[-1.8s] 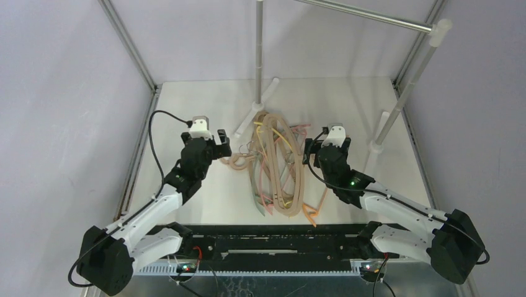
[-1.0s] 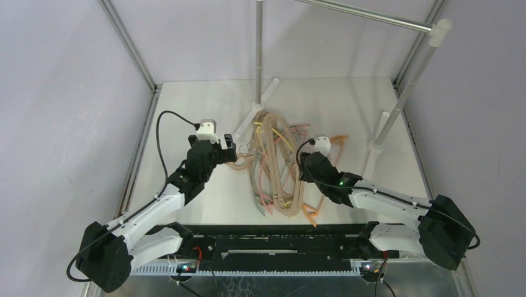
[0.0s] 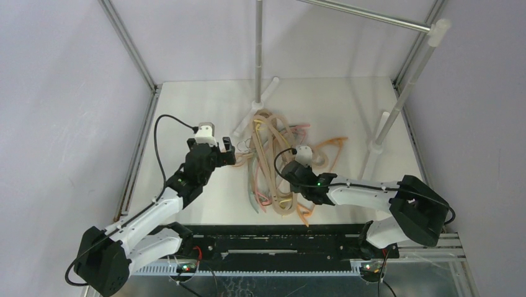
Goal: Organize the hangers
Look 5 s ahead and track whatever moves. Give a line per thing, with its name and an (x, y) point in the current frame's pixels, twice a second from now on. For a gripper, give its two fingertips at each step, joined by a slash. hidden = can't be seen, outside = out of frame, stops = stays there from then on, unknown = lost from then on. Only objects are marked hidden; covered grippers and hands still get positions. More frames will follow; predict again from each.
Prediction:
beige plastic hanger: (278, 162) (277, 163) (278, 163) (279, 163) (279, 163) (279, 163) (275, 163) (277, 164) (293, 142) (306, 115) (316, 73)
beige plastic hanger: (280, 162) (280, 162) (280, 162) (280, 162) (280, 162) (280, 162) (281, 162) (281, 162) (289, 162) (298, 162) (298, 162)
robot's right gripper: (295, 180)/(295, 180) (303, 171)/(303, 171) (312, 141)/(312, 141) (285, 182)/(295, 181) (272, 188)/(283, 188) (275, 190)/(287, 190) (276, 189)/(285, 189) (285, 188)/(285, 188) (300, 163)/(300, 163) (313, 142)/(313, 142) (320, 85)/(320, 85)

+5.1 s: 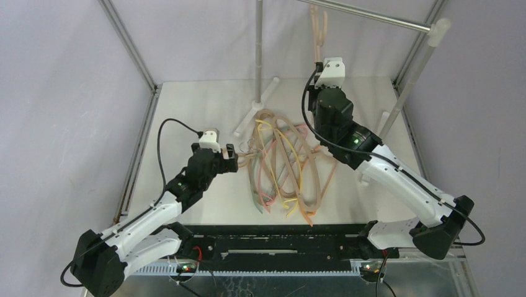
beige plastic hanger: (319, 62) (341, 55) (346, 51) (348, 57) (348, 60) (350, 60) (348, 62) (346, 60) stops
beige plastic hanger: (298, 162) (298, 162) (298, 162) (298, 162) (298, 162) (298, 162) (298, 162) (298, 162) (297, 160) (297, 158) (309, 159)
robot's left gripper: (214, 154)/(237, 155) (215, 156)/(237, 157) (215, 155)/(237, 156) (216, 157)/(238, 158) (218, 158)/(240, 160) (221, 160)/(243, 163) (222, 161)/(244, 164) (222, 162)/(244, 165) stops
robot's right gripper: (321, 83)/(321, 83) (343, 67)/(343, 67) (346, 64)/(346, 64) (338, 79)/(355, 81) (331, 106)/(359, 111) (325, 160)/(351, 164) (321, 178)/(336, 181) (311, 180)/(323, 182) (315, 183)/(315, 183) (316, 183)/(316, 183) (326, 182)/(326, 182)

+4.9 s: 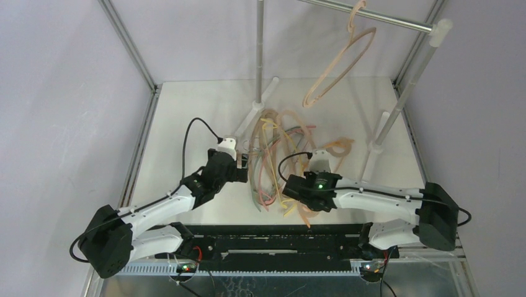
beige plastic hanger: (307, 160) (324, 149) (304, 149) (317, 145) (305, 144) (296, 143) (290, 142) (284, 143) (284, 144) (283, 143) (303, 144)
robot's left gripper: (225, 164)/(247, 168) (224, 162)/(246, 166) (223, 163)/(245, 166) (227, 163)/(248, 166) (265, 165)/(281, 171) (277, 163)/(290, 169) (292, 163)/(292, 163) (293, 164)/(293, 164) (293, 164)/(293, 164) (292, 164)/(292, 164) (276, 168)/(288, 172)
robot's right gripper: (323, 184)/(323, 184) (341, 171)/(341, 171) (328, 173)/(328, 173) (339, 172)/(339, 172) (328, 171)/(328, 171) (318, 170)/(318, 170) (307, 175)/(307, 175) (304, 183)/(325, 176) (299, 198)/(315, 190) (300, 194)/(300, 194) (311, 193)/(311, 193)

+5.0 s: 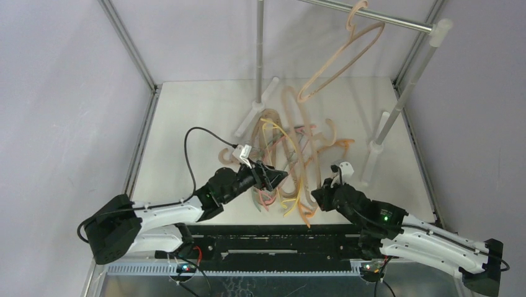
beige plastic hanger: (305, 144) (341, 114) (377, 84) (377, 57) (378, 52) (377, 52) (378, 58) (372, 62) (372, 62) stops
robot's left gripper: (275, 167)/(287, 172) (265, 164)/(278, 170) (258, 164)/(271, 170) (255, 165)/(269, 170) (253, 164)/(268, 170) (248, 165)/(264, 170) (249, 167)/(265, 172) (251, 169)/(266, 174) (253, 171)/(269, 176) (250, 173)/(266, 176) (243, 177)/(259, 179)
robot's right gripper: (314, 192)/(314, 192) (351, 170)/(351, 170) (358, 139)/(359, 139) (352, 107)/(353, 107) (358, 86)/(358, 86) (358, 86)/(359, 86) (352, 102)/(369, 109) (345, 123)/(369, 133) (336, 159)/(360, 167) (315, 180)/(331, 182) (302, 182)/(310, 183)

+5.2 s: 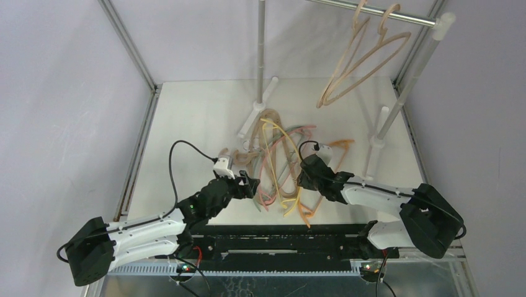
yellow hanger: (284, 165) (281, 165) (272, 158) (262, 151) (257, 154) (253, 158) (251, 158) (248, 156) (260, 161) (267, 162) (267, 160)
robot's left gripper: (242, 177)/(259, 179) (246, 181)/(261, 186) (262, 186)/(277, 195) (264, 184)/(280, 193) (270, 185)/(286, 194) (277, 184)/(293, 193) (285, 187)/(290, 190) (280, 194)/(282, 195) (284, 204)/(285, 206) (292, 213)/(293, 215) (284, 199)/(285, 201)
robot's right gripper: (299, 178)/(306, 180) (300, 182)/(300, 182) (293, 169)/(293, 169) (284, 163)/(284, 163) (282, 165)/(282, 165) (278, 170)/(278, 170) (278, 171)/(278, 171) (281, 174)/(295, 170) (291, 178)/(304, 174) (287, 185)/(295, 179) (293, 184)/(304, 178)

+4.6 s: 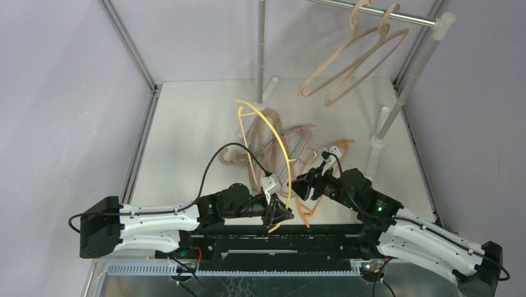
yellow hanger: (268, 162) (266, 159) (264, 157) (263, 154) (263, 147) (261, 144) (246, 148) (249, 136) (262, 111) (274, 86) (286, 60)
robot's left gripper: (292, 211)/(293, 213) (285, 201)/(286, 203) (289, 206)/(290, 208) (284, 195)/(291, 207) (269, 180)/(282, 187) (278, 185)/(279, 186) (250, 182)/(251, 183) (263, 177)/(264, 177) (275, 161)/(275, 161) (288, 123)/(288, 123) (302, 95)/(302, 95)
robot's right gripper: (288, 184)/(296, 178) (290, 184)/(300, 178) (277, 180)/(284, 175) (280, 174)/(280, 174) (277, 171)/(277, 171) (279, 170)/(279, 170) (282, 164)/(295, 164) (305, 166)/(320, 168) (323, 166)/(337, 169) (328, 164)/(343, 168) (333, 160)/(348, 164)

